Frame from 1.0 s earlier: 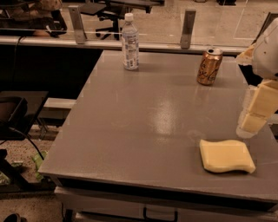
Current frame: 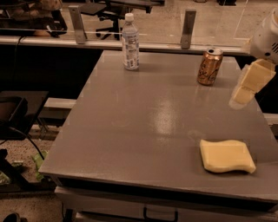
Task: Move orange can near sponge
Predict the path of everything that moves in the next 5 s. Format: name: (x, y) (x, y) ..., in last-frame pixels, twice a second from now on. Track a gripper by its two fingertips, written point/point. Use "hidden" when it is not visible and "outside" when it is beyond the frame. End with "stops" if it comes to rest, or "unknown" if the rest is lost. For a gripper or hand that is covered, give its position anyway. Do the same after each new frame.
orange can: (210, 66) (210, 66) (210, 66) (210, 66) (210, 66) (210, 66) (210, 66) (209, 66) (210, 66) (211, 74) (212, 86)
robot gripper: (236, 105)/(235, 94) (231, 91)/(231, 82) (222, 82)/(225, 72) (214, 77)/(218, 67) (209, 73)/(213, 64) (207, 70)/(211, 61) (204, 66)/(208, 59) (204, 65)/(207, 59) (205, 66)/(208, 60) (206, 75)/(209, 68) (208, 88)/(210, 78)

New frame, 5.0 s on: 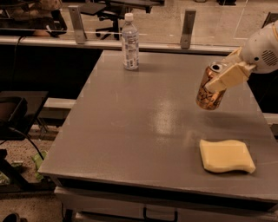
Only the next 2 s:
orange can: (212, 86) (214, 98) (214, 108) (213, 113) (212, 115)
robot gripper: (208, 88)/(210, 78) (210, 101)/(212, 90) (210, 111)/(212, 101) (210, 116)/(211, 105) (209, 119)/(211, 108)

